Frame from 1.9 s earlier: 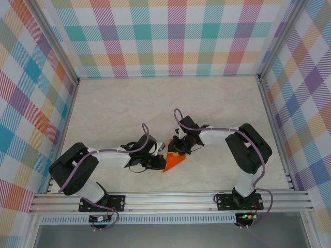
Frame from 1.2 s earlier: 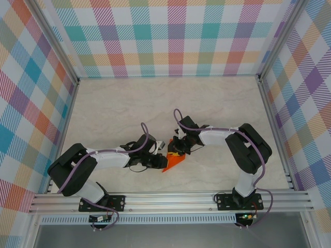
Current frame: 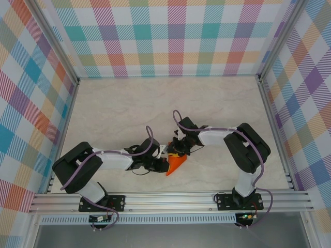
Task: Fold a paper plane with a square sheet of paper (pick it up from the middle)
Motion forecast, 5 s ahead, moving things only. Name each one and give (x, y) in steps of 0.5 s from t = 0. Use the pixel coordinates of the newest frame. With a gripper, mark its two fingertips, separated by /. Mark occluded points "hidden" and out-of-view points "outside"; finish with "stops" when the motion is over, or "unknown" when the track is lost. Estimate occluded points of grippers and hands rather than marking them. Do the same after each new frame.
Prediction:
robot's left gripper: (169, 169)/(169, 169) (161, 167)/(166, 167) (149, 167)/(157, 166) (162, 166)/(169, 166) (170, 166)/(175, 166) (173, 165)/(173, 165) (168, 163)/(168, 163) (165, 165)/(165, 165) (162, 164)/(166, 165) (160, 165)/(166, 166) (158, 166)/(165, 167)
robot's right gripper: (168, 154)/(170, 155) (168, 155)/(170, 156) (168, 155)/(170, 156) (169, 152)/(173, 154) (172, 153)/(177, 155) (178, 150)/(184, 153) (179, 156)/(181, 157) (178, 158)/(179, 159) stops

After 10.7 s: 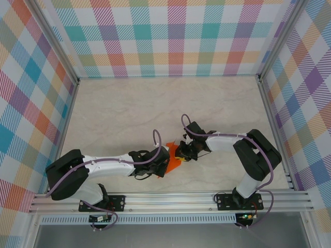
robot's right gripper: (176, 157)/(178, 158) (176, 153)/(177, 153) (171, 155)/(172, 156) (167, 155)/(169, 155) (170, 156)/(171, 157) (169, 155)/(171, 156) (167, 154)/(168, 155) (164, 156)/(166, 157) stops

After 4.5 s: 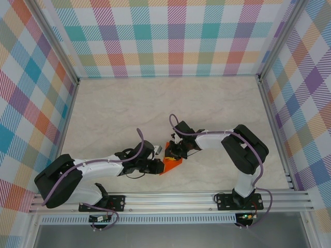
robot's left gripper: (162, 168)/(164, 168) (162, 170)/(162, 170) (162, 172)/(162, 172) (162, 173)/(162, 173) (157, 177)/(157, 177) (158, 172)/(159, 172) (164, 169)/(165, 169) (163, 172)/(164, 172) (162, 174)/(163, 174) (160, 176)/(161, 176) (156, 179)/(157, 179)

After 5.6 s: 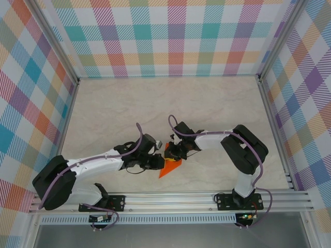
robot's right gripper: (165, 158)/(167, 159) (165, 158)/(167, 159) (166, 156)/(168, 157) (167, 158)/(168, 159) (167, 158)/(168, 159) (166, 158)/(168, 159) (166, 159)/(167, 159) (167, 159)/(167, 160) (170, 154)/(171, 154) (175, 149)/(176, 149) (181, 139)/(182, 140)

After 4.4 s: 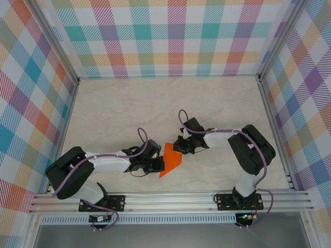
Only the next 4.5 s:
robot's right gripper: (174, 150)/(175, 150) (180, 141)/(181, 142) (178, 136)/(179, 137) (169, 160)/(170, 160) (166, 163)/(167, 164) (167, 164)/(167, 165) (169, 159)/(170, 159) (176, 149)/(177, 149) (177, 143)/(178, 143) (170, 156)/(170, 157)

